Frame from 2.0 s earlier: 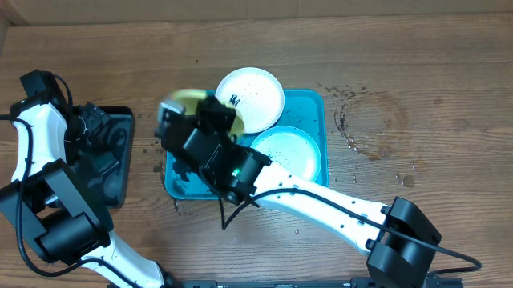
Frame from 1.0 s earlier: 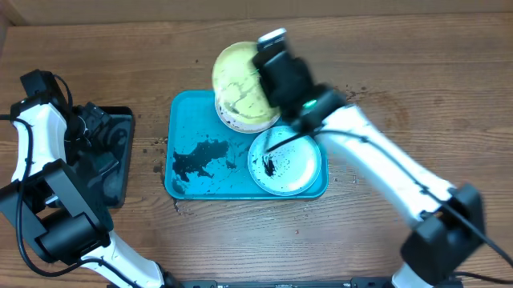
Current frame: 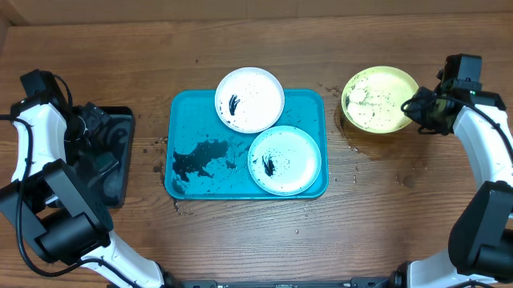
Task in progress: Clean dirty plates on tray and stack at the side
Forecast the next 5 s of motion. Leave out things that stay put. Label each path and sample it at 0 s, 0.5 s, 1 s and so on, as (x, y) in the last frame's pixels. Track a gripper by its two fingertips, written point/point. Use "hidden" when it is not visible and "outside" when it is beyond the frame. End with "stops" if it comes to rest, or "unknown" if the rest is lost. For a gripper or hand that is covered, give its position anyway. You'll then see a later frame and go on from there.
yellow plate: (380, 99) (374, 112) stops
white plate: (249, 100) (249, 100) (249, 100) (249, 100) (249, 100) (249, 100) (249, 100) (248, 102) (221, 116) (204, 143) (207, 144)
robot's left gripper: (79, 155)/(103, 125) (79, 155)/(103, 125) (89, 159)/(113, 129) (94, 162)/(117, 131) (94, 162)/(117, 132) (94, 162)/(117, 132) (94, 162)/(117, 132) (94, 162)/(117, 132) (99, 155)/(123, 125) (86, 163)/(112, 133) (86, 165)/(111, 136)
robot's right gripper: (416, 117)/(416, 117) (395, 108)/(416, 121) (317, 77)/(347, 85) (291, 61)/(317, 64) (273, 96)/(290, 99) (277, 103)/(290, 105) (279, 107)/(290, 108) (284, 109)/(284, 109) (257, 111)/(257, 111) (241, 137)/(241, 137) (245, 138)/(245, 138)

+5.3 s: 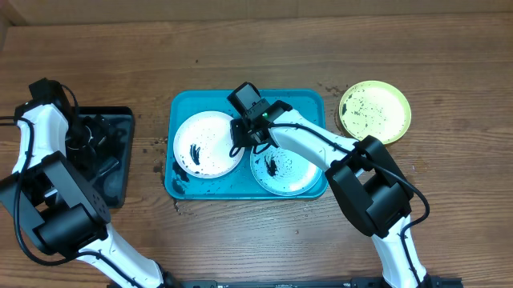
dark green sponge: (105, 162) (105, 162) (105, 162) (104, 163) (101, 163) (100, 163) (99, 163) (100, 162) (102, 160) (97, 158) (96, 153)
robot's left gripper: (87, 168)/(112, 139) (82, 163)/(103, 140) (91, 167)/(108, 148) (94, 161)/(98, 157) (79, 158)/(92, 145) (78, 169)/(102, 144) (100, 172)/(115, 154) (93, 169)/(110, 150) (87, 160)/(98, 148) (93, 160)/(93, 159) (79, 132)/(80, 131)

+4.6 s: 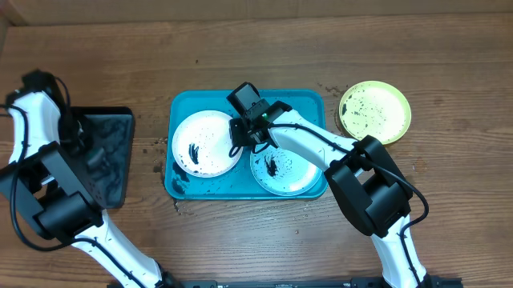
white plate: (207, 143) (207, 143) (207, 143) (206, 142) (211, 133) (216, 128) stops
dark green sponge: (95, 157) (96, 152) (97, 149) (95, 135) (141, 121) (198, 126) (223, 136) (222, 137) (222, 136) (222, 136) (218, 133)
robot's left gripper: (86, 151)/(86, 151) (87, 139)/(87, 139) (82, 135)/(82, 134) (94, 134)/(94, 134) (134, 106)/(134, 106) (214, 112)/(214, 112) (214, 128)/(228, 123) (214, 125)/(225, 121) (216, 124)/(225, 121) (217, 128)/(224, 125) (221, 130)/(223, 129)
robot's right gripper: (243, 139)/(243, 139) (242, 138)/(242, 138) (242, 139)/(242, 139) (242, 138)/(242, 138) (246, 130)/(246, 130) (252, 127)/(252, 127) stops

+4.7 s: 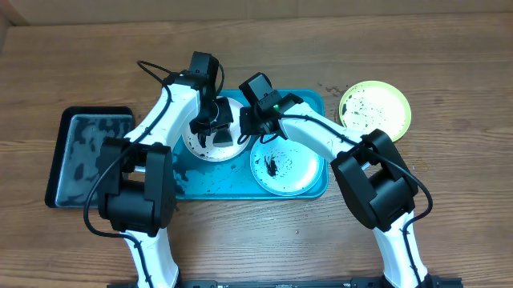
white plate: (216, 129) (216, 129) (216, 129) (215, 130) (215, 131) (215, 131) (217, 114) (220, 98) (217, 92) (220, 91) (246, 94)
dark green sponge: (222, 136) (216, 132) (209, 127) (203, 127) (197, 131) (191, 136) (135, 132) (80, 128) (78, 138) stops
robot's left gripper: (219, 128)/(225, 126) (219, 130)/(219, 130) (186, 134)/(186, 134) (223, 113)/(223, 113) (207, 124)/(207, 124) (182, 123)/(182, 123) (153, 95)/(154, 95) (79, 126)/(79, 125) (67, 132)/(68, 132) stops
robot's right gripper: (253, 128)/(253, 128) (253, 129)/(253, 129) (252, 129)/(252, 129) (252, 129)/(252, 129) (253, 129)/(253, 129) (253, 129)/(253, 129) (265, 98)/(265, 98) (235, 86)/(235, 86) (219, 75)/(219, 75) (225, 77)/(225, 77) (281, 82)/(281, 82)

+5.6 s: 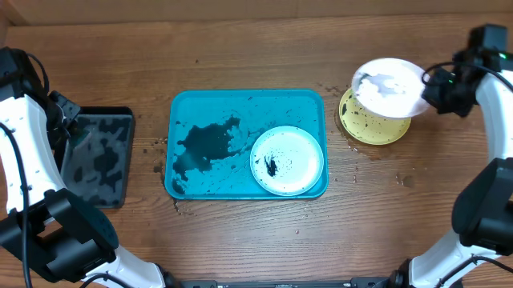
white plate: (390, 88) (374, 111) stops
light blue plate: (287, 160) (287, 160) (287, 160) (287, 160) (287, 160) (284, 161) (284, 162) (284, 162) (282, 162) (274, 159) (267, 147)
dark green sponge: (78, 138) (78, 138) (78, 138) (79, 138) (80, 137) (80, 137) (80, 137) (83, 135) (83, 135) (85, 135) (93, 134)
robot's left gripper: (68, 131)/(68, 131) (67, 131)/(68, 130) (68, 131)/(68, 130) (69, 131)/(69, 131) (70, 130)/(70, 130) (71, 131)/(71, 130) (70, 130)/(71, 130) (73, 129)/(73, 129) (73, 129)/(73, 129) (73, 129)/(73, 129) (83, 124)/(83, 124)
robot's right gripper: (429, 106)/(429, 106) (406, 121)/(412, 124) (342, 126)/(352, 128) (309, 145)/(326, 141) (314, 152)/(327, 151) (316, 162)/(324, 162) (318, 161)/(327, 161) (314, 165)/(323, 166) (309, 165)/(318, 166) (304, 166)/(313, 167) (302, 153)/(302, 153)

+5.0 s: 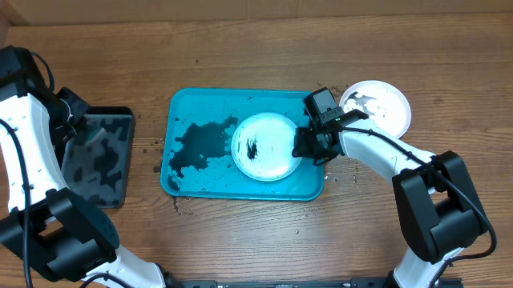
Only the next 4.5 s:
light blue plate: (267, 147) (259, 132) (261, 142) (256, 137) stops
dark green sponge: (93, 134) (132, 118) (187, 93) (215, 105) (240, 116) (248, 126) (254, 135) (250, 136) (246, 137) (207, 122)
robot's left gripper: (83, 124)/(83, 124) (129, 106)/(129, 105) (184, 80)/(184, 80) (221, 84)/(222, 84) (244, 110)/(245, 110) (266, 131)/(266, 131) (228, 123)/(229, 123) (255, 115)/(256, 115) (259, 122)/(259, 122) (213, 121)/(213, 121)
robot's right gripper: (302, 153)/(302, 153) (294, 134)/(294, 134) (295, 147)/(295, 147) (285, 140)/(285, 140) (290, 136)/(290, 136) stops

